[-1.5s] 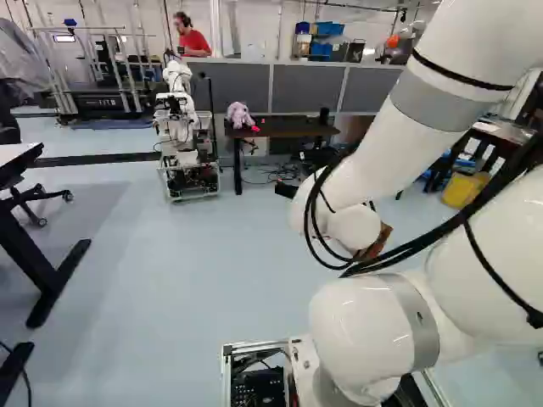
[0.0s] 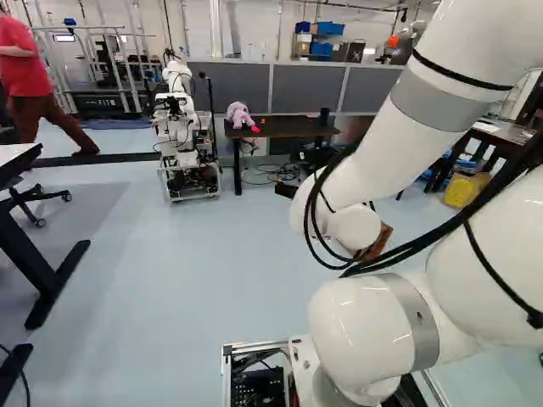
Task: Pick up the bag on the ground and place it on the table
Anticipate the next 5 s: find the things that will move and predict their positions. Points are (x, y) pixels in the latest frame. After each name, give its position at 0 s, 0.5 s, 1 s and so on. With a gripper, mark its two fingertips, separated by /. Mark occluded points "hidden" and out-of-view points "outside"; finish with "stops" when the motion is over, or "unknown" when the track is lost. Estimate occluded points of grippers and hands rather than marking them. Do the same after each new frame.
brown paper bag: (367, 237) (350, 237) (333, 238) (310, 240) (302, 246) (297, 255) (294, 268) (293, 285) (293, 287) stops
robot's right gripper: (281, 183)/(318, 181) (281, 183)/(318, 181) (281, 183)/(318, 181) (281, 183)/(318, 181) (281, 183)/(318, 181) (281, 183)/(318, 181) (281, 183)/(318, 181) (281, 183)/(318, 181) (280, 184)/(316, 183) (280, 189)/(315, 187) (279, 197)/(313, 195)

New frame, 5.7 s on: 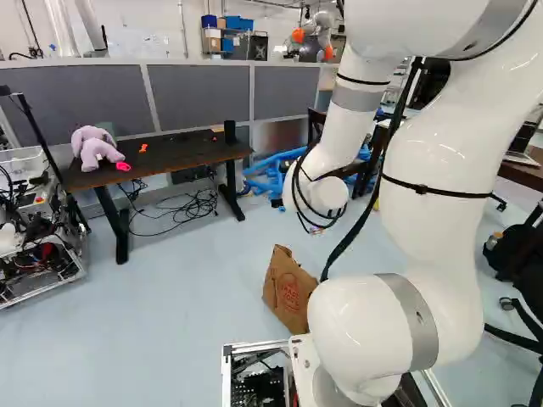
robot's right gripper: (276, 204)/(307, 201) (277, 214)/(306, 210) (281, 224)/(309, 219) (285, 232)/(313, 227) (288, 239)/(314, 233) (287, 246)/(313, 240) (289, 257)/(314, 250) (291, 266)/(315, 258) (292, 274)/(314, 263) (293, 281)/(310, 265) (293, 286)/(308, 269)

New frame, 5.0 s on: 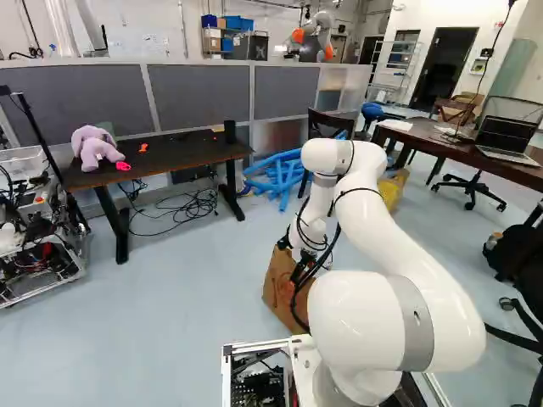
robot's right gripper: (293, 286)/(308, 269) (291, 290)/(307, 273) (297, 288)/(300, 284) (298, 286)/(298, 286) (299, 282)/(299, 282) (298, 279)/(299, 279) (297, 279)/(297, 278) (295, 278)/(295, 277) (291, 276)/(292, 276) stops

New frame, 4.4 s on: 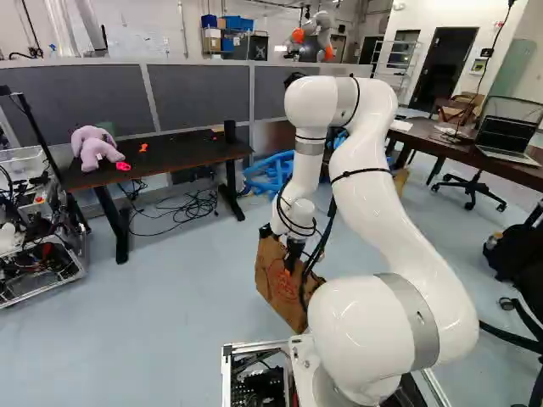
brown paper bag: (288, 283) (289, 283) (290, 283) (291, 279) (293, 273) (297, 268) (301, 262) (304, 254) (307, 245) (310, 237) (312, 227)
robot's right gripper: (289, 275)/(289, 275) (288, 276)/(289, 275) (290, 276)/(291, 275) (292, 272)/(293, 271) (293, 265)/(294, 265) (297, 260)/(297, 260) (300, 254)/(301, 253) (303, 246)/(304, 246) (304, 238)/(305, 238) (307, 230)/(307, 229) (310, 221)/(311, 220)

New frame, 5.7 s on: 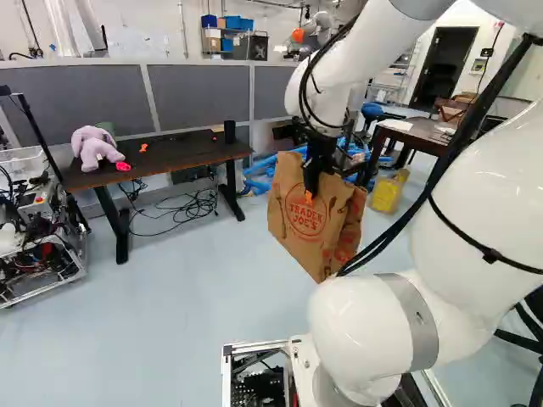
brown paper bag: (314, 214) (312, 199) (312, 198) (312, 198) (312, 198) (312, 198) (312, 198) (312, 198) (312, 199) (312, 199) (312, 192)
robot's right gripper: (311, 203)/(312, 202) (308, 189)/(309, 189) stops

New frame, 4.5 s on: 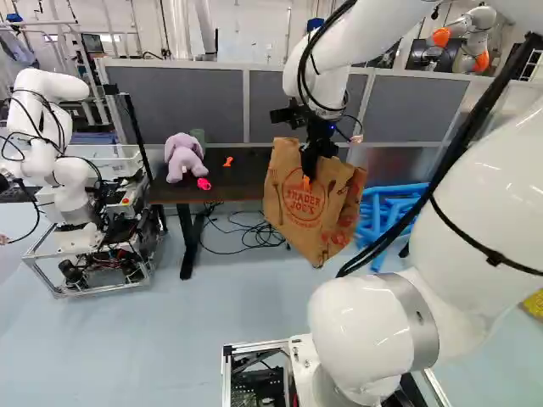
brown paper bag: (312, 199) (312, 192) (312, 186) (311, 179) (311, 179) (311, 179) (311, 179) (311, 179) (311, 179) (310, 180) (306, 181)
robot's right gripper: (308, 188)/(309, 187) (308, 185)/(309, 184) (307, 172)/(308, 171) (307, 169)/(308, 168) (307, 169)/(308, 168) (307, 169)/(308, 168) (307, 169)/(308, 168) (307, 169)/(308, 168) (307, 169)/(308, 168) (306, 167)/(307, 166) (303, 170)/(304, 169)

